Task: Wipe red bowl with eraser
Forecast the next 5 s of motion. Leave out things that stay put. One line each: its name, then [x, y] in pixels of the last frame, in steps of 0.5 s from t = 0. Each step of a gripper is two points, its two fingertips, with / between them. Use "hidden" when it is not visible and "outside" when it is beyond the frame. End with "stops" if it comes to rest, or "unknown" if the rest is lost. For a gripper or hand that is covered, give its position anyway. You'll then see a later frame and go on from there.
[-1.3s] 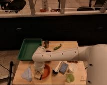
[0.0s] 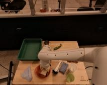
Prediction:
beige and black eraser: [44, 73] [44, 74] [44, 76] [45, 77] [42, 73] [38, 75] [41, 78] [45, 75] [41, 73] [39, 77] [44, 77]
robot's right gripper: [45, 71]/[44, 71] [37, 73]/[36, 73] [38, 78]/[37, 78] [46, 75]/[45, 75] [43, 70]/[43, 70] [37, 75]/[36, 74] [40, 78]/[40, 78] [46, 74]/[45, 74] [42, 71]/[41, 71] [37, 77]/[36, 77] [44, 77]/[43, 77]

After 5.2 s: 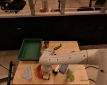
beige and black eraser: [46, 76] [43, 75] [40, 74] [39, 74] stops
robot's right gripper: [46, 75]/[46, 75] [43, 72]/[42, 71] [39, 73]/[38, 73] stops

